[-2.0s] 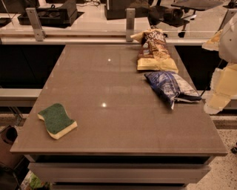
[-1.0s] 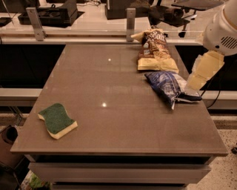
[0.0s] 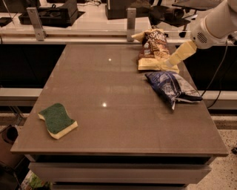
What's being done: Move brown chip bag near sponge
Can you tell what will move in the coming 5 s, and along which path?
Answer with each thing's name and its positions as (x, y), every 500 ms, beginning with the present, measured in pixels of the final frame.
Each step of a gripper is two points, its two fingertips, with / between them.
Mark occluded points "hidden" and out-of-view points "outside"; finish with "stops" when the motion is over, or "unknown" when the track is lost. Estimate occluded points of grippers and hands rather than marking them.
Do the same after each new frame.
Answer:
robot gripper: (167, 65)/(190, 34) (163, 58)/(184, 31) (154, 55)/(176, 31) (147, 55)/(169, 33) (141, 55)/(163, 33) (137, 57)/(158, 36) (133, 60)/(154, 40) (136, 59)/(149, 45) (139, 56)/(145, 50) stops

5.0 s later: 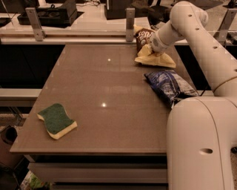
brown chip bag: (152, 48) (153, 47) (155, 45) (155, 41) (152, 42) (146, 47) (138, 58) (124, 67) (112, 76) (105, 83) (104, 82)
robot gripper: (139, 56)/(144, 51) (141, 53)/(146, 49) (144, 49)/(150, 45) (145, 47)/(151, 41) (142, 47)/(148, 42) (135, 52)/(141, 47) (125, 63)/(132, 57) (111, 73)/(119, 66) (100, 82)/(108, 75) (94, 87)/(101, 81) (93, 87)/(101, 81)

